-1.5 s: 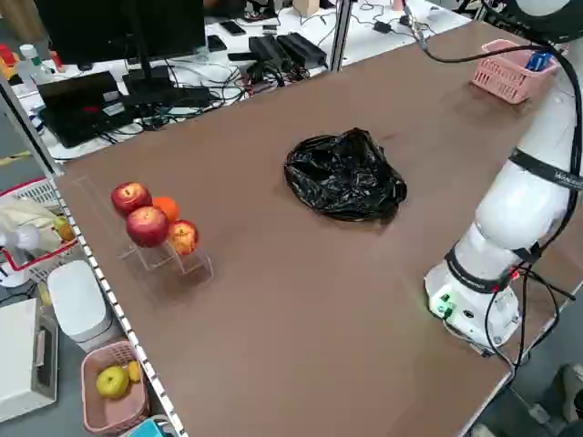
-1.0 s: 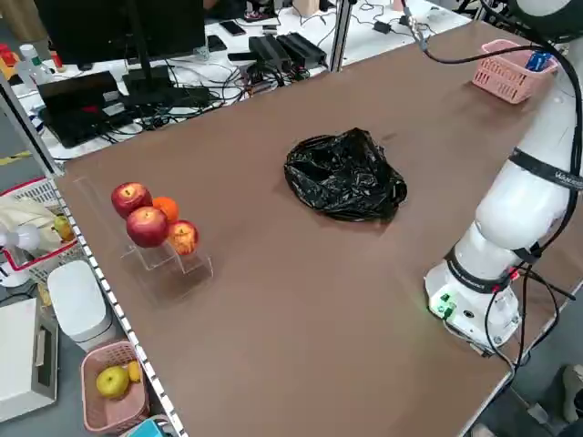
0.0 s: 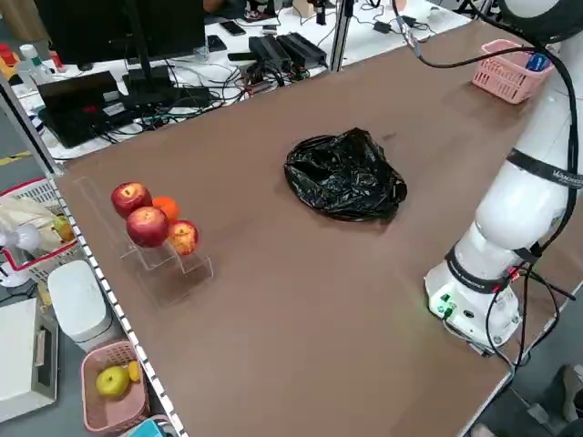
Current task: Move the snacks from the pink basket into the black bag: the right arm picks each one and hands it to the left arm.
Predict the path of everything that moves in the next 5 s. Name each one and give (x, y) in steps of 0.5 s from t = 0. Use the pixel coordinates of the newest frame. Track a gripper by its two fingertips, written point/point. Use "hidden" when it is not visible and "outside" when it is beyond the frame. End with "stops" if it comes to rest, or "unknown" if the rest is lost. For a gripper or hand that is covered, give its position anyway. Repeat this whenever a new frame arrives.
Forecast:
left gripper: (321, 25)/(348, 16) (323, 25)/(351, 17) (326, 25)/(353, 18) (326, 28)/(354, 20) (326, 33)/(353, 25) (325, 37)/(352, 29) stops

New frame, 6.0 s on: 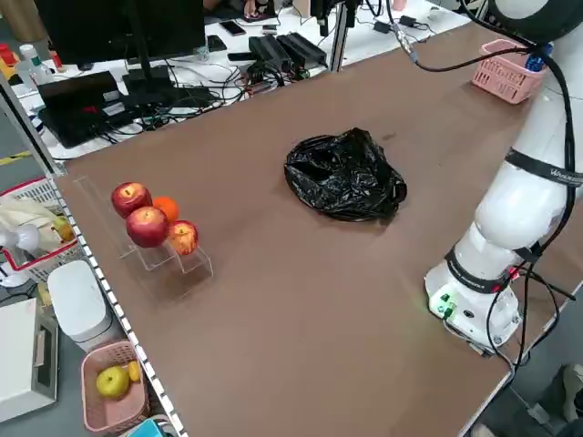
blue snack box: (538, 59) (536, 54) (533, 49) (531, 44) (511, 37) (491, 30) (471, 24) (452, 21) (446, 19) (440, 18) (437, 17)
left gripper: (323, 36)/(351, 29) (320, 33)/(347, 26) (317, 29)/(344, 22) (313, 25)/(341, 18) (333, 33)/(350, 23) (352, 41)/(360, 29) (373, 47)/(370, 33) (397, 45)/(385, 33) (410, 39)/(395, 27) (423, 33)/(404, 21) (430, 29)/(411, 18)
right gripper: (533, 53)/(547, 58) (530, 48)/(545, 54) (528, 43)/(543, 49) (526, 38)/(540, 45) (508, 30)/(522, 37) (490, 22)/(504, 30) (474, 14)/(487, 22) (462, 8)/(474, 17) (460, 6)/(472, 16) stops

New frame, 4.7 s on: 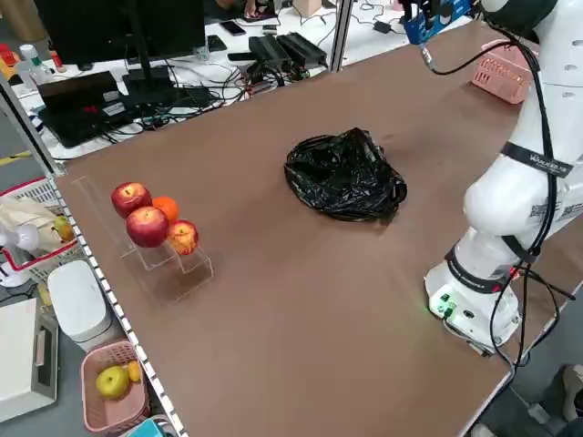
blue snack box: (437, 17) (437, 17) (437, 17) (437, 17) (429, 22) (410, 49) (383, 92) (355, 134) (345, 146) (338, 150) (332, 154)
left gripper: (428, 30)/(408, 19) (432, 28)/(413, 17) (432, 29)/(418, 18) (432, 31)/(423, 21) (425, 35)/(416, 25) (407, 60)/(397, 51) (383, 99)/(371, 89) (359, 137)/(345, 128) (352, 143)/(335, 135) (349, 141)/(329, 135) (346, 139)/(322, 135)

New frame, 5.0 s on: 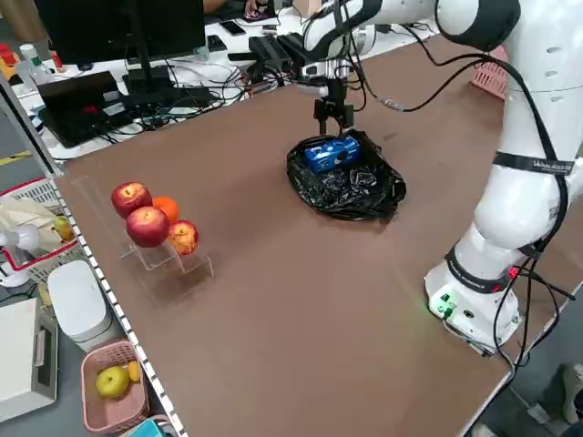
left gripper: (346, 139)/(322, 135) (350, 108)/(336, 100) (354, 76)/(350, 66) (353, 53)/(358, 42) (344, 42)/(358, 32) (336, 31)/(358, 22) (332, 25)/(358, 17) (332, 24)/(358, 16) (332, 25)/(358, 16) (332, 26)/(359, 18) (329, 29)/(355, 20)
right gripper: outside outside outside (512, 51)/(541, 52) (508, 54)/(534, 51) (505, 57)/(527, 50) stops

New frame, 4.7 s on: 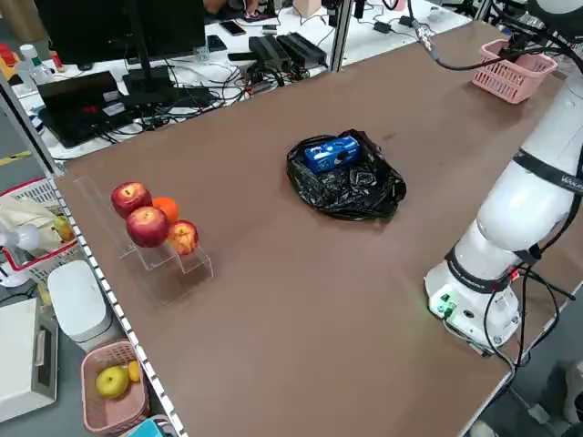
left gripper: (332, 26)/(359, 18) (327, 31)/(353, 22) (322, 35)/(348, 25) (319, 38)/(344, 27) (318, 39)/(342, 29) stops
right gripper: (503, 57)/(526, 51) (503, 57)/(529, 50) (504, 57)/(532, 49) (504, 57)/(536, 48) (503, 57)/(539, 48) stops

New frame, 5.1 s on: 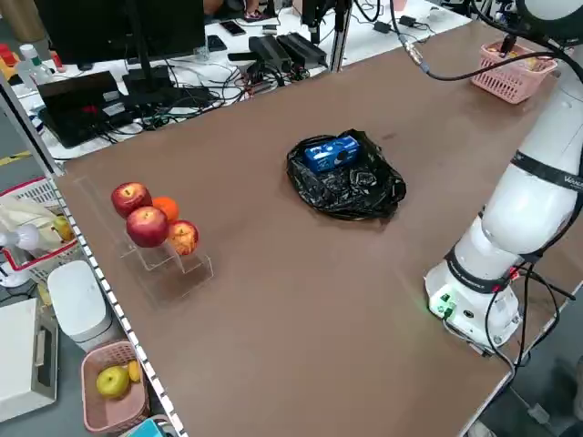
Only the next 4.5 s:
yellow and white snack packet: (517, 60) (519, 56) (520, 53) (522, 51) (523, 50) (526, 46) (523, 41) (511, 37) (498, 33) (477, 28)
left gripper: (315, 43)/(339, 31) (315, 43)/(339, 31) (315, 43)/(339, 31) (315, 43)/(339, 31) (316, 43)/(339, 31) (318, 43)/(341, 30) (326, 44)/(343, 31) (342, 46)/(344, 34) (359, 46)/(351, 36) (384, 39)/(379, 28)
right gripper: (503, 56)/(542, 50) (505, 53)/(536, 47) (508, 49)/(530, 45) (511, 48)/(527, 44) (514, 47)/(528, 43) (517, 42)/(531, 38) (516, 36)/(529, 34) (506, 31)/(520, 30) (496, 26)/(509, 27) (480, 20)/(492, 23)

